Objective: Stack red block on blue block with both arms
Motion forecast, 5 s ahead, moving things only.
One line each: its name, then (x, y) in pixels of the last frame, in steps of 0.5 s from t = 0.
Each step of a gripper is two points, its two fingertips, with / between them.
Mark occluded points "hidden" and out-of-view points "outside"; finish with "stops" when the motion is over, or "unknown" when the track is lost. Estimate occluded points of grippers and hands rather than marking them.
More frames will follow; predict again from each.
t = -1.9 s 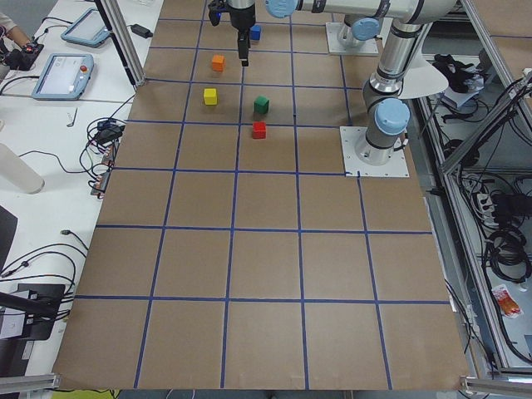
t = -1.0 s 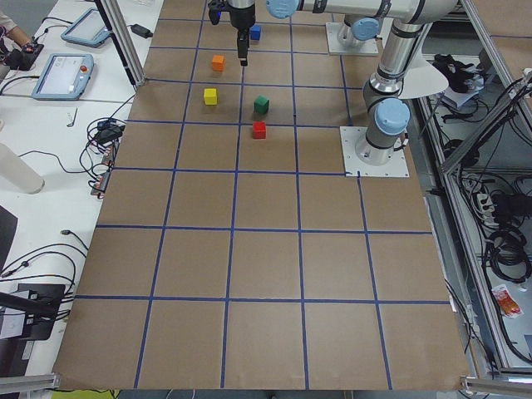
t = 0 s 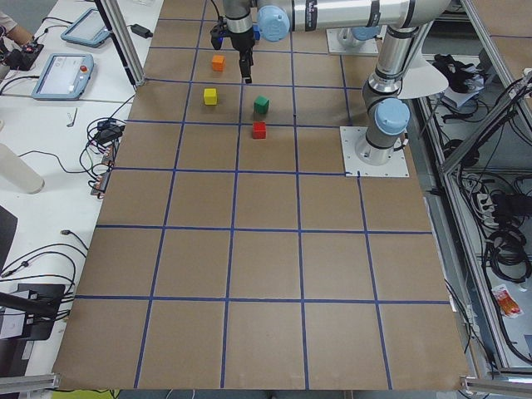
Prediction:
red block: (259, 131) (259, 131) (259, 131) (259, 129) (255, 122) (252, 114) (246, 93) (239, 72) (239, 73) (240, 76) (241, 78)
robot's left gripper: (250, 84)/(252, 68) (256, 121)/(256, 104) (263, 137)/(263, 121) (263, 139)/(263, 123) (259, 136)/(259, 126) (252, 120)/(253, 110) (247, 95)/(247, 85) (241, 77)/(241, 68) (242, 79)/(242, 70) (244, 84)/(244, 76) (241, 84)/(242, 71)

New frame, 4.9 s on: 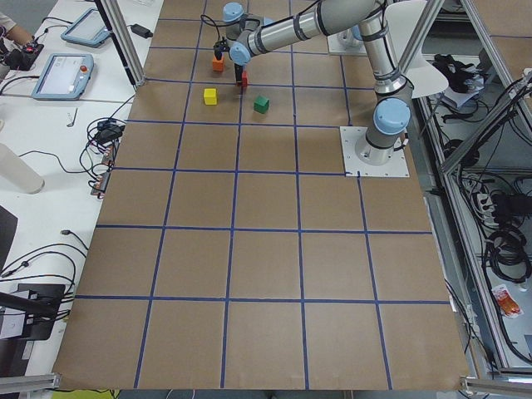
red block: (241, 78) (241, 78) (241, 78) (241, 78) (241, 78) (241, 78) (241, 78) (241, 78) (241, 77) (242, 65) (243, 53)
robot's left gripper: (242, 85)/(243, 72) (238, 76)/(239, 63) (235, 72)/(237, 56) (241, 68)/(243, 51) (247, 67)/(248, 50) stops
robot's right gripper: outside outside outside (255, 17)/(254, 8) (246, 41)/(246, 29) (243, 60)/(244, 47) (243, 72)/(243, 60) (243, 79)/(243, 66) (244, 82)/(244, 71) (245, 80)/(245, 73) (246, 59)/(246, 52)

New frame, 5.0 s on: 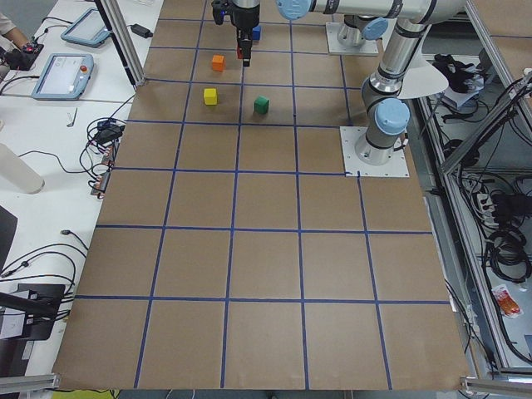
red block: (243, 52) hidden hidden hidden (255, 21) stops
robot's right gripper: (246, 56)/(247, 49) (249, 26)/(250, 19) (256, 18)/(257, 11) (258, 21)/(258, 15) (259, 23)/(259, 16) (259, 24)/(259, 17) (259, 24)/(259, 18) (260, 25)/(260, 18) (262, 27)/(262, 16) (261, 14)/(261, 3) outside

